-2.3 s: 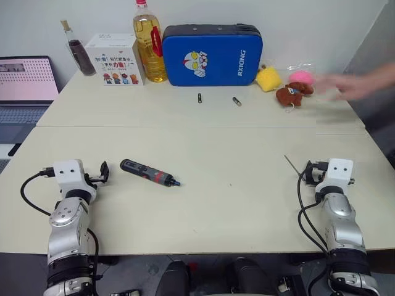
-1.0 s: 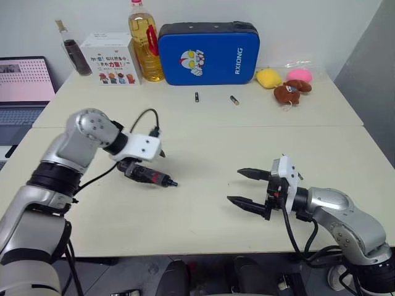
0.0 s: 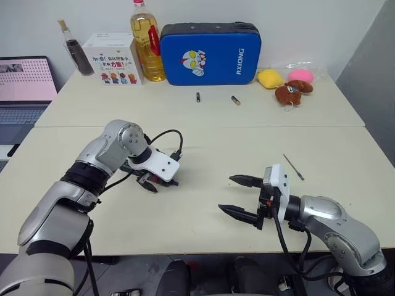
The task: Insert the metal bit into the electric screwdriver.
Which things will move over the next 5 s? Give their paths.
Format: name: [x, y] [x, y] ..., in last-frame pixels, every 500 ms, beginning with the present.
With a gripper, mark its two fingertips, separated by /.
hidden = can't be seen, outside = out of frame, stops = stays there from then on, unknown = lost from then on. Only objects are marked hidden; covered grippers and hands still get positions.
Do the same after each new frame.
gray and red electric screwdriver: [149, 173] [161, 167] [200, 144] [206, 140] [210, 138] [208, 139] [206, 139] [204, 139] [205, 139] [206, 137] [209, 134]
long metal bit: [294, 168] hidden hidden hidden [294, 168] [294, 167] [287, 167] [262, 139] [235, 87] [220, 71] [219, 71]
left gripper: [157, 192]/[167, 173] [177, 175]/[178, 163] [219, 130]/[209, 126] [220, 127]/[209, 122] [220, 126]/[207, 120] [218, 127]/[205, 121] [216, 128]/[202, 122] [215, 128]/[201, 122] [215, 127]/[201, 122] [216, 126]/[203, 120] [219, 122]/[206, 117]
right gripper: [218, 205]/[229, 178] [224, 193]/[235, 165] [240, 165]/[256, 141] [269, 159]/[288, 141] [287, 164]/[306, 150] [289, 172]/[302, 162] [286, 170]/[293, 164] [261, 142]/[264, 138] [232, 93]/[235, 89] [218, 79]/[220, 75] [217, 79]/[219, 74]

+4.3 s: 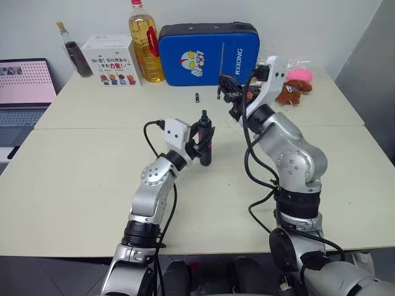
gray and red electric screwdriver: [205, 139] [208, 135] [211, 132] [214, 129] stops
long metal bit: [221, 71] [220, 71] [218, 71] [218, 72] [219, 73] [218, 78] [216, 77] [215, 76] [216, 77] [217, 78] [219, 78]
left gripper: [215, 127]/[201, 121] [218, 124]/[205, 118] [221, 120]/[208, 115] [224, 118]/[211, 112] stops

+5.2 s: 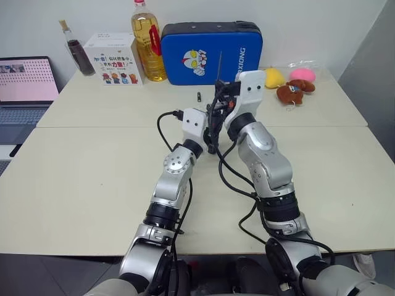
long metal bit: [218, 78] [215, 80] [213, 81] [213, 80] [215, 82] [218, 86] [216, 84] [214, 81] [215, 83] [217, 84] [217, 86]
right gripper: [215, 84]/[218, 80] [213, 86]/[216, 81] [212, 87]/[214, 83] [212, 88]/[215, 83] [214, 91]/[216, 86] [215, 94]/[217, 89] [214, 93]/[216, 89] [212, 92]/[214, 88] [213, 93]/[215, 89] [213, 95]/[216, 91] [214, 97]/[217, 94]

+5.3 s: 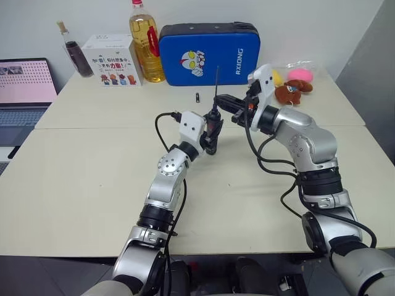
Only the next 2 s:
gray and red electric screwdriver: [213, 129] [214, 129] [215, 129] [188, 137] [149, 149]
long metal bit: [216, 88] [218, 88] [222, 86] [208, 102] [185, 125]
left gripper: [223, 120]/[210, 113] [225, 120]/[211, 113] [226, 120]/[213, 113] [203, 129]/[192, 121] [169, 142]/[162, 134]
right gripper: [214, 100]/[217, 96] [215, 98]/[220, 93] [238, 98]/[247, 89] [254, 134]/[267, 117] [235, 180]/[249, 158]

